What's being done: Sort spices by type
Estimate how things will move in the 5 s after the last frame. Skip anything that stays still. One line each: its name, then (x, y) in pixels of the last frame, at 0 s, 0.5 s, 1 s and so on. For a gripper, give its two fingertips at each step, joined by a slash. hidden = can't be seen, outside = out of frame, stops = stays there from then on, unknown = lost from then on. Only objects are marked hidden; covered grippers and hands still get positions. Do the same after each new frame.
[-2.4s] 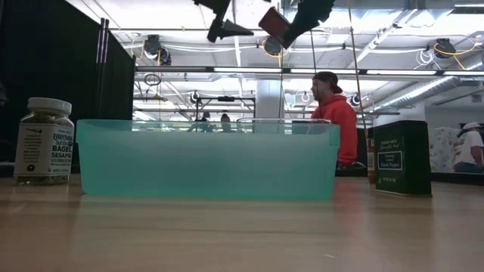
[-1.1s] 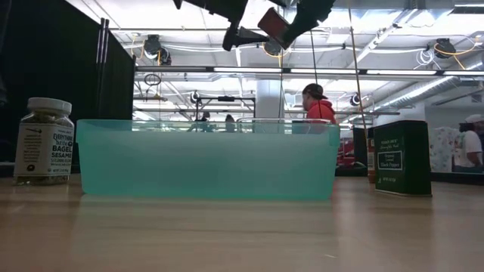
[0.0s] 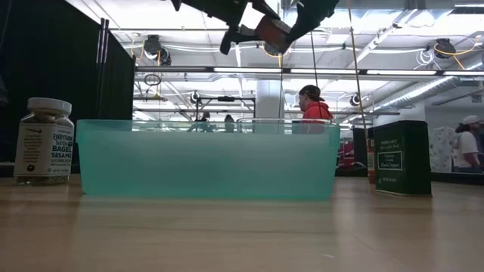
red spice tin: (275, 34) (248, 56) (205, 72) (179, 57) (176, 81) (177, 109) (176, 115) (172, 128) (172, 135) (172, 142) (172, 147)
robot's left gripper: (270, 35)/(280, 17) (252, 53)/(263, 38) (180, 80)/(198, 72) (180, 56)/(193, 37) (186, 72)/(174, 56) (188, 99)/(177, 89) (187, 106)/(173, 97) (186, 114)/(173, 106) (182, 127)/(169, 121) (185, 128)/(171, 123) (186, 129)/(172, 124)
robot's right gripper: (288, 41)/(294, 37) (296, 33)/(304, 32) (295, 32)/(305, 33) (296, 36)/(306, 36) (294, 36)/(302, 39) stops

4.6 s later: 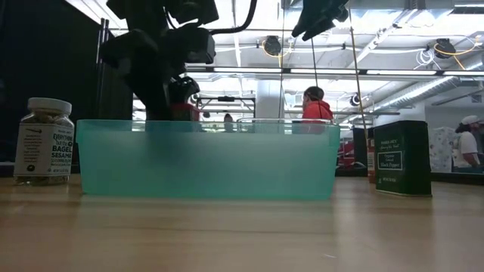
red spice tin: (172, 144) (172, 148) (172, 153) (172, 157) stops
red spice jar: (377, 156) (377, 156) (377, 156) (377, 156) (377, 156) (377, 156) (377, 156) (377, 156) (377, 156) (379, 156) (373, 127)
robot's left gripper: (185, 128)/(171, 123) (186, 129)/(172, 124) (185, 122)/(169, 117) (178, 103)/(162, 97) (192, 36)/(195, 27) outside outside outside outside outside (192, 2)/outside
robot's right gripper: (293, 36)/(303, 39) (293, 36)/(303, 39) (293, 36)/(303, 39) (293, 36)/(304, 40) (293, 38)/(308, 47) (297, 43)/(314, 60) (359, 69)/(387, 76) (358, 109)/(388, 115) (364, 139)/(395, 144) (370, 141)/(389, 144) (374, 116)/(388, 117)

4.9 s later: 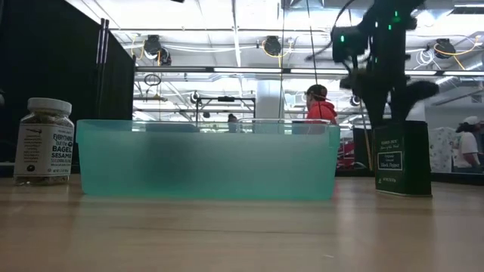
red spice jar: (387, 144) (315, 60) (282, 48) (271, 42) (273, 29) (277, 16) (277, 8) (277, 1) (276, 0) (276, 0) (283, 11)
robot's left gripper: outside (237, 25)/(244, 11) (262, 38)/(271, 29) (264, 52)/(273, 44) (269, 55)/(275, 49) (278, 42)/(283, 35) outside (292, 2)/outside (292, 2)/outside (291, 7)/outside (282, 29)/(287, 5)
robot's right gripper: (377, 130)/(392, 132) (312, 38)/(322, 46) (283, 32)/(291, 43) (276, 22)/(284, 35) (272, 16)/(280, 31) outside/(283, 15) outside outside outside outside outside

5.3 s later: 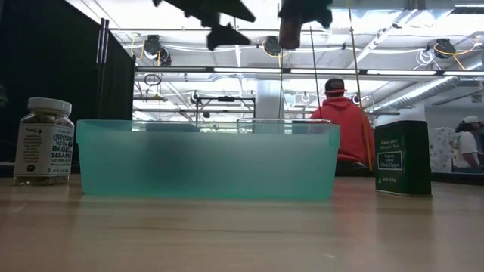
red spice jar: (290, 26) (278, 76) (284, 108) hidden hidden hidden hidden hidden hidden hidden hidden
robot's left gripper: (250, 39)/(255, 16) (220, 13)/outside (214, 12)/outside (214, 12)/outside (213, 13)/outside stops
robot's right gripper: (280, 19)/(284, 28) (267, 68)/(274, 75) (272, 97)/(279, 102) (257, 123)/(265, 126) (254, 137)/(263, 139) (251, 140)/(260, 141) (258, 151)/(269, 152) (256, 154)/(268, 155) (254, 154)/(269, 156) (253, 151)/(270, 153) (254, 150)/(271, 152)

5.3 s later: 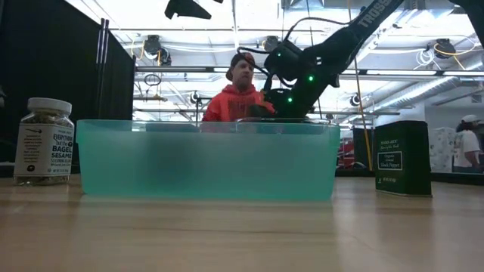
bagel seasoning jar with white lid: (45, 141) (45, 141) (45, 141) (45, 141) (45, 141) (45, 141) (43, 141) (39, 141) (97, 93) (175, 75) (188, 93)
robot's left gripper: (211, 15)/outside (211, 15)/outside (205, 26)/(216, 9) (148, 37)/(168, 10) (65, 45)/(100, 35) (34, 85)/(74, 82) (35, 110)/(76, 109) (32, 115)/(60, 115) (74, 72)/(95, 66) (171, 60)/(184, 49) (184, 81)/(181, 75)
robot's right gripper: (256, 146)/(272, 148) (268, 137)/(283, 139) (295, 98)/(308, 105) (308, 65)/(322, 77) (296, 64)/(309, 76) (296, 64)/(309, 76) (296, 64)/(309, 77) (297, 66)/(310, 77) stops

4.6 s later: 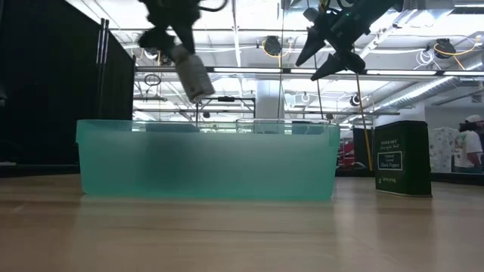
bagel seasoning jar with white lid: (191, 73) (188, 98) (190, 113) (192, 127) (191, 130) (189, 137) (190, 142) hidden hidden hidden hidden
robot's left gripper: (180, 62)/(192, 51) (187, 84)/(183, 79) (192, 104)/(187, 101) (197, 116)/(189, 112) (194, 117)/(186, 113) (191, 124)/(183, 120) (193, 124)/(185, 120) (189, 117)/(180, 117) (192, 113)/(184, 111) (195, 113)/(190, 112) (188, 118)/(188, 118)
robot's right gripper: (297, 65)/(310, 78) (299, 67)/(312, 81) (299, 68)/(313, 81) (302, 71)/(316, 84) (303, 72)/(317, 84) (303, 72)/(317, 84) (303, 72)/(317, 84) (304, 70)/(318, 83) (305, 64)/(319, 79) stops

